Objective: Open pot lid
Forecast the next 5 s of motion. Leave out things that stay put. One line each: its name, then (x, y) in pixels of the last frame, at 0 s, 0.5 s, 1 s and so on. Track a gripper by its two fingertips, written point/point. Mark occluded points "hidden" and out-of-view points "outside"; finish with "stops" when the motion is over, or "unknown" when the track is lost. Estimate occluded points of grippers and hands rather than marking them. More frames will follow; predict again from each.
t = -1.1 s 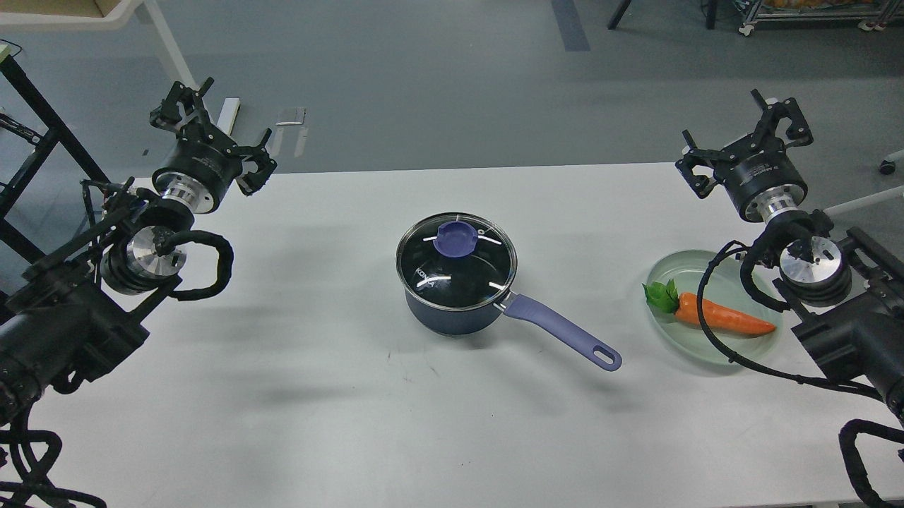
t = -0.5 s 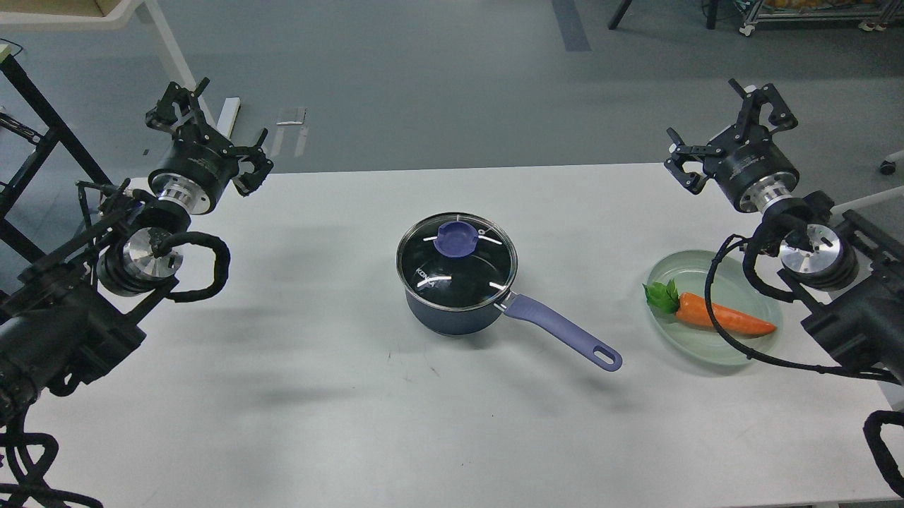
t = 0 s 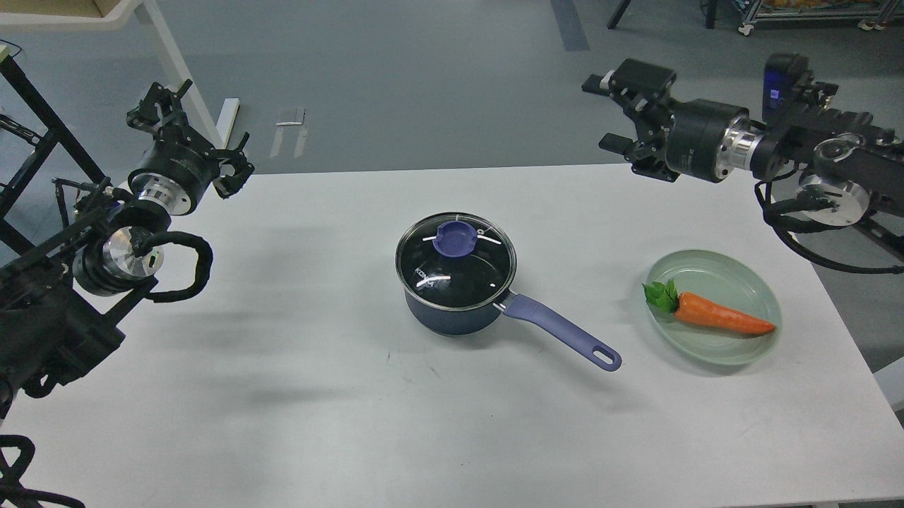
glass lid with blue knob: (456, 260) (456, 260) (456, 260) (456, 260) (456, 260) (454, 258) (449, 253) (450, 254) (450, 256) (424, 254) (341, 251)
robot's left gripper: (189, 85)/(241, 132) (189, 91)/(238, 140) (190, 84)/(239, 134) (199, 82)/(247, 133) (223, 59)/(261, 116) (358, 82)/(357, 134) (486, 174)/(445, 165) (477, 243)/(440, 208) (482, 254)/(448, 220) (476, 251)/(450, 226) (468, 239)/(452, 223)
robot's right gripper: (594, 77)/(607, 133) (537, 267)/(581, 255) (538, 336)/(570, 309) (540, 329)/(554, 316) (540, 330)/(552, 319) (538, 326)/(545, 320) (533, 318)/(540, 312) stops

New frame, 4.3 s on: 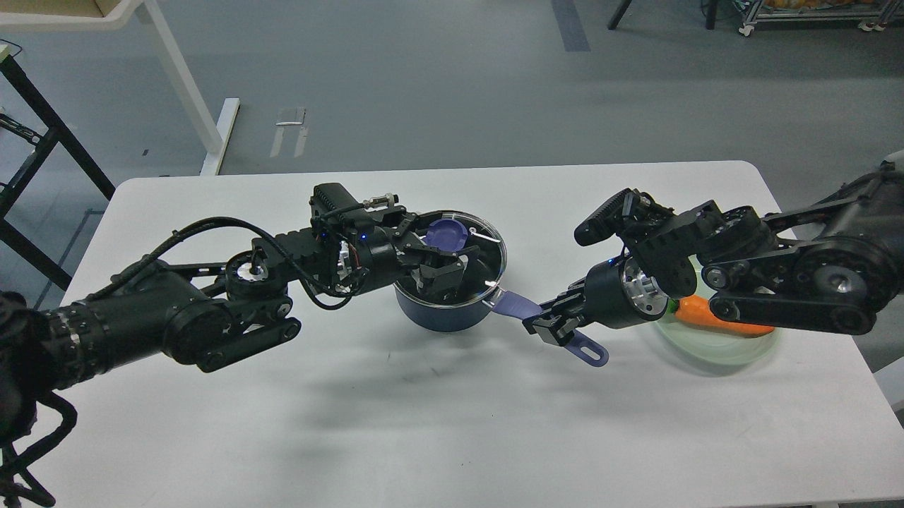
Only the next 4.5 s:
glass lid with blue knob: (449, 255) (366, 252) (284, 249) (215, 268) (206, 286) (215, 289) stops
robot's left gripper: (477, 255)/(445, 223) (474, 245)/(458, 229) (336, 190)/(317, 179) (218, 249)/(197, 241) (219, 263)/(195, 256) (229, 265)/(193, 255) (212, 235)/(164, 233) (177, 160)/(139, 182) (207, 92)/(199, 138) (217, 67)/(252, 119)
robot's right gripper: (530, 322)/(537, 315) (530, 322)/(537, 316) (529, 322)/(536, 316) (529, 321)/(536, 315) (530, 321)/(537, 314) (531, 321)/(538, 315) (522, 329)/(552, 303) (533, 214)/(578, 208) (666, 64)/(673, 117) (769, 25)/(716, 82)

